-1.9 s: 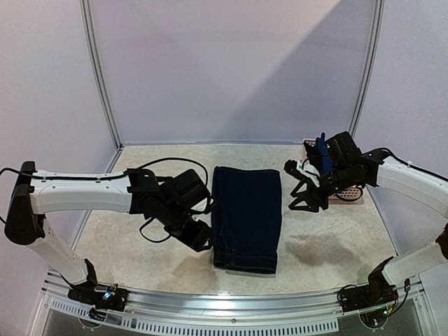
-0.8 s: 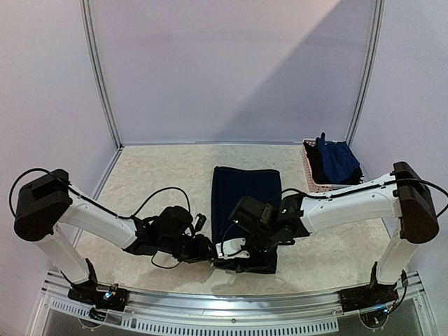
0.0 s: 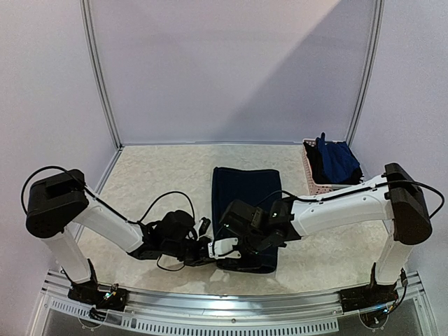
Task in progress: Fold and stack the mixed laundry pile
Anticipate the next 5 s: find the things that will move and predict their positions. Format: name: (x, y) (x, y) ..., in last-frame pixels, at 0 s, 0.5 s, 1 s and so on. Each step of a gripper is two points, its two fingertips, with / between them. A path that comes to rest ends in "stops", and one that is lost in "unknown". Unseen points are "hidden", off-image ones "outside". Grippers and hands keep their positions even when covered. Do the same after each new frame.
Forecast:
robot's left gripper: (222, 259)/(223, 258) (222, 260)/(223, 259) (211, 257)/(218, 255) (196, 230)/(209, 234) (187, 227)/(197, 239) (179, 229)/(189, 241) (191, 246)/(193, 263) (216, 253)/(211, 268) (226, 256)/(220, 270) (228, 256)/(225, 265) (231, 248)/(231, 251)
robot's right gripper: (230, 263)/(229, 262) (226, 257)/(226, 256) (224, 266)/(223, 260) (242, 253)/(238, 235) (274, 275)/(267, 259) (269, 281)/(260, 265) (259, 265)/(258, 263) (266, 262)/(265, 260) (267, 262)/(267, 259) (268, 262)/(267, 259) (273, 257)/(272, 255)

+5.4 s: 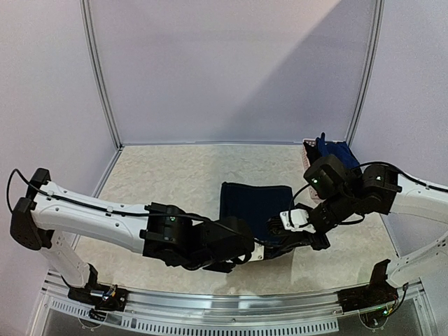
dark blue jeans: (256, 220) (257, 216) (256, 204) (254, 189) (254, 189) (253, 188) (247, 200) (236, 221) (230, 231) stops
robot's left gripper: (234, 241)/(234, 244) (240, 207)/(241, 209) (246, 182)/(247, 184) (228, 144)/(240, 153) (222, 158)/(237, 167) (215, 185)/(229, 188) (222, 205)/(222, 205) (204, 259)/(210, 261) (184, 225)/(200, 226) (194, 227)/(206, 225) (200, 229)/(207, 227)
robot's right gripper: (281, 248)/(280, 246) (289, 212)/(289, 210) (284, 186)/(284, 185) (274, 152)/(282, 148) (274, 170)/(282, 164) (269, 198)/(276, 192) (270, 204)/(276, 198) (289, 208)/(293, 199) (264, 205)/(269, 197) (245, 214)/(251, 208) (243, 215)/(246, 212)

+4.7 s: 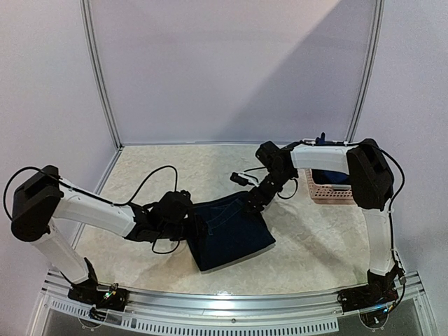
dark blue jeans: (230, 231) (229, 229) (224, 220) (219, 209) (219, 208) (220, 207) (222, 205) (195, 193) (162, 177) (138, 168) (134, 167)
robot's left gripper: (195, 228)/(207, 226) (202, 226)/(204, 225) (194, 201)/(196, 201) (182, 189)/(193, 188) (173, 205)/(192, 200) (183, 224)/(198, 215) (198, 215)/(199, 214) (172, 191)/(174, 191) (140, 166)/(141, 166) (116, 162)/(117, 163) (105, 139)/(116, 142)
robot's right gripper: (243, 215)/(248, 210) (243, 214)/(245, 213) (240, 197)/(241, 196) (238, 186)/(245, 182) (241, 188)/(246, 181) (237, 215)/(242, 210) (237, 217)/(241, 212) (259, 199)/(262, 189) (284, 215)/(286, 201) (292, 209)/(295, 196) (313, 182)/(321, 172)

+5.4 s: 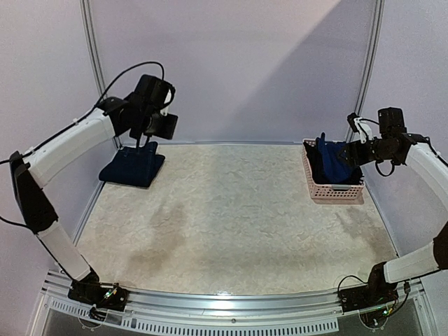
navy Mickey Mouse T-shirt: (337, 160) (337, 160) (336, 159) (331, 150) (316, 120) (283, 190) (274, 235) (274, 242) stops
robot's left gripper: (156, 123)/(172, 128) (162, 153)/(189, 160) (180, 160)/(198, 165) (184, 160)/(200, 165) (184, 159)/(200, 164) (168, 154)/(185, 159) (175, 156)/(190, 161) (190, 171)/(203, 176) (194, 174)/(206, 179) stops
robot's right gripper: (338, 155)/(353, 150) (330, 152)/(343, 151) (322, 153)/(328, 154) (326, 149)/(327, 149) (330, 99)/(331, 99) (292, 126)/(295, 123) (301, 184)/(307, 178) (297, 235)/(301, 225) (275, 262)/(271, 249) (274, 271)/(269, 260) (270, 265)/(269, 263)

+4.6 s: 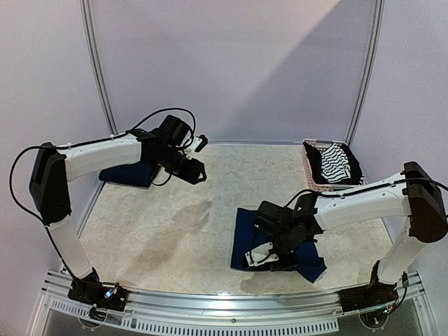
navy Mickey Mouse T-shirt: (274, 242) (274, 242) (274, 242) (262, 221) (263, 217) (271, 225) (272, 226) (272, 226) (269, 222) (242, 220) (212, 218)
robot's left gripper: (194, 174)/(206, 179) (194, 175)/(205, 180) (194, 176)/(205, 181) (194, 177)/(205, 182) (231, 202)/(241, 212) (233, 213)/(247, 219) (241, 213)/(249, 214) (247, 214)/(251, 215) (233, 196)/(234, 197) (157, 146)/(157, 146) (124, 180)/(124, 180)
robot's right gripper: (273, 270)/(269, 261) (269, 265)/(269, 262) (267, 262)/(267, 261) (265, 166)/(265, 166) (316, 154)/(316, 154) (323, 175)/(323, 175) (321, 181)/(322, 181) (321, 181)/(321, 181) (326, 168)/(327, 167) (342, 120)/(343, 120) (343, 147)/(343, 147)

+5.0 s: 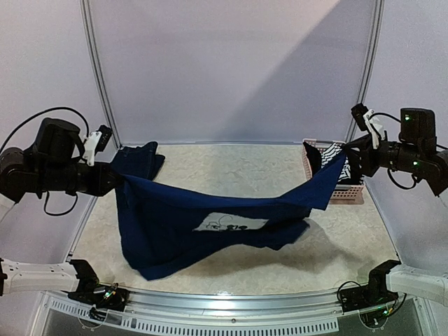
navy Mickey Mouse T-shirt: (211, 218) (217, 237) (218, 240) (218, 242) (218, 242) (218, 242) (218, 241) (216, 219) (212, 191) (210, 175) (208, 159)
robot's left gripper: (124, 180)/(124, 180) (150, 198)/(156, 200) (147, 211)/(159, 214) (156, 222)/(167, 221) (151, 224)/(163, 222) (156, 223)/(164, 222) (156, 221)/(158, 221) (143, 174)/(144, 174) (106, 112)/(106, 112) (85, 102)/(86, 102) (54, 108)/(54, 108)
robot's right gripper: (343, 147)/(343, 147) (318, 175)/(318, 174) (314, 177)/(314, 177) (314, 180)/(314, 180) (314, 180)/(314, 180) (314, 179)/(315, 179) (314, 180)/(315, 180) (315, 148)/(315, 148) (323, 85)/(324, 85) (336, 60)/(337, 60) (373, 49)/(373, 48)

